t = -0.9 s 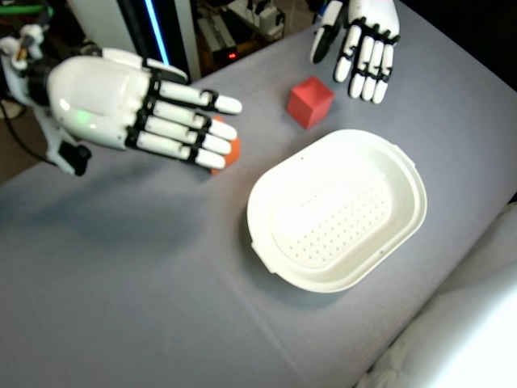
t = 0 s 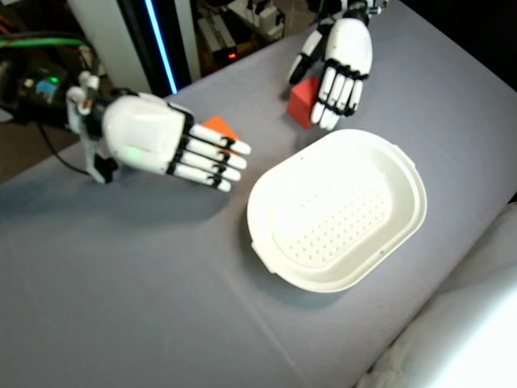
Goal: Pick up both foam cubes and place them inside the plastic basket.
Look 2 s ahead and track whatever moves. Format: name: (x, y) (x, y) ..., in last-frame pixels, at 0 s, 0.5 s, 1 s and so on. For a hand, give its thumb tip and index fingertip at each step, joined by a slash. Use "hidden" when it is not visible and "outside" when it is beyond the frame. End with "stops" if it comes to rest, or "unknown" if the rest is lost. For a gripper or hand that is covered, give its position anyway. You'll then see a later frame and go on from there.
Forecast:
orange foam cube: (216, 145) (232, 133) (279, 158) (312, 192) (317, 198)
red foam cube: (310, 102) (318, 89) (354, 123) (361, 166) (360, 174)
left robot hand: (193, 120)/(250, 150) (210, 116)/(260, 138) (258, 141)/(309, 166) (276, 134)/(338, 180) (242, 78)/(307, 111)
right robot hand: (292, 82)/(315, 121) (306, 68)/(319, 106) (338, 111)/(363, 145) (333, 120)/(392, 159) (351, 72)/(419, 83)

